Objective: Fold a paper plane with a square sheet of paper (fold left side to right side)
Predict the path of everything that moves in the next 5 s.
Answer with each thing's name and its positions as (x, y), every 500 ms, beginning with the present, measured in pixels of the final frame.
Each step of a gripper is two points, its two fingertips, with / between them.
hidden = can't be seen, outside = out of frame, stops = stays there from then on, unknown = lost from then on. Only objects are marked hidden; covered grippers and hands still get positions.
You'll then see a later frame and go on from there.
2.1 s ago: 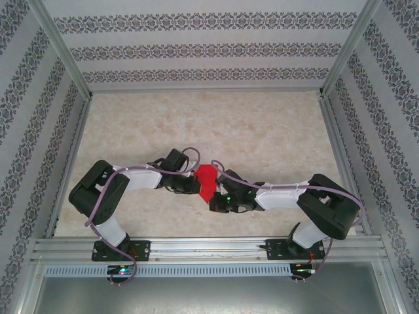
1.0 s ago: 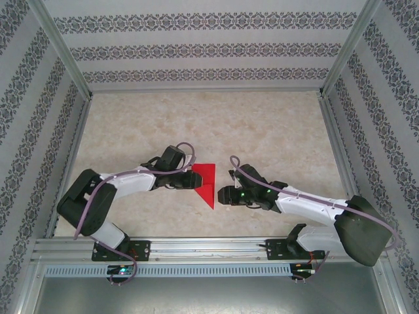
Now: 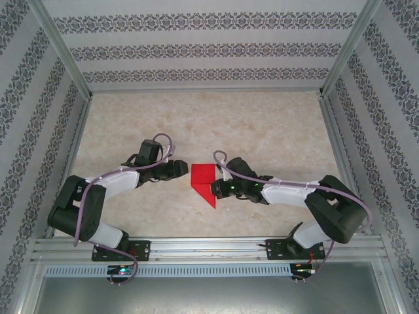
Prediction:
robot's left gripper: (181, 172)/(188, 170) (188, 172)/(194, 170) (195, 171)/(198, 170) (198, 168)/(199, 168) (200, 167)/(201, 166) (200, 167)/(201, 166) (201, 166)/(202, 165) (201, 166)/(202, 165) (200, 166)/(202, 165) (179, 157)/(183, 155) (178, 174)/(183, 171)
robot's right gripper: (211, 189)/(211, 189) (214, 189)/(214, 189) (215, 189)/(215, 189) (222, 184)/(229, 184) (203, 197)/(215, 193) (205, 199)/(216, 195) (208, 200)/(216, 196) (211, 199)/(214, 197) (213, 198)/(213, 198) (210, 199)/(210, 199) (206, 201)/(206, 201)

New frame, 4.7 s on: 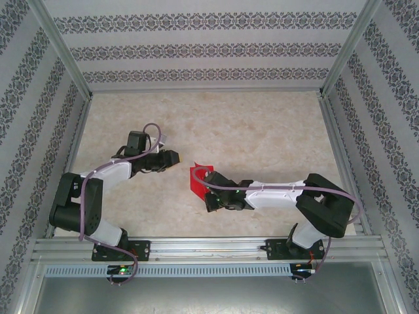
robot's left gripper: (177, 163)/(181, 160) (183, 180)/(188, 177) (192, 185)/(198, 183) (194, 183)/(200, 180) stops
robot's right gripper: (208, 201)/(208, 201) (206, 201)/(206, 201) (203, 201)/(203, 201) (203, 201)/(203, 201) (203, 201)/(203, 201) (202, 197)/(206, 197) (204, 191)/(210, 192) (201, 188)/(205, 188) (208, 190)/(208, 190) stops

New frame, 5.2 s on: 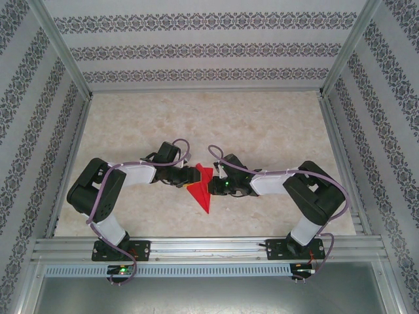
robot's left gripper: (193, 183)/(201, 180) (191, 181)/(199, 179) (199, 177)/(199, 177) (205, 179)/(205, 179) (204, 182)/(204, 182) stops
robot's right gripper: (209, 189)/(209, 189) (208, 189)/(208, 189) (208, 189)/(209, 189) (209, 189)/(209, 189) (209, 189)/(209, 189) (208, 189)/(210, 189) (207, 182)/(211, 182) (206, 190)/(211, 191) (203, 191)/(209, 193) stops

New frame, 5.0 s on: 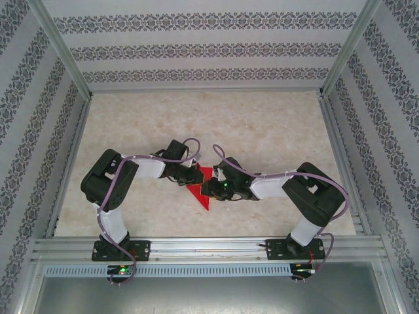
robot's right gripper: (201, 193)/(206, 195) (201, 193)/(205, 195) (206, 197)/(211, 199) (201, 197)/(201, 197) (201, 202)/(201, 202) (202, 206)/(203, 206) (203, 207)/(204, 208) stops

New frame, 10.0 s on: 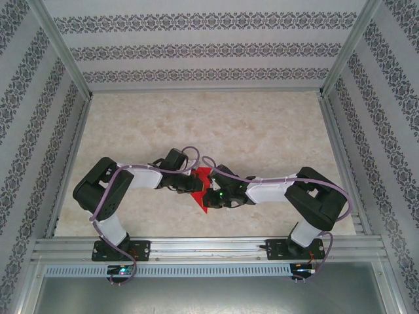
robot's left gripper: (203, 189)/(203, 189) (203, 186)/(203, 186) (199, 169)/(199, 169) (195, 159)/(195, 159) (196, 167)/(196, 167) (203, 181)/(203, 181) stops

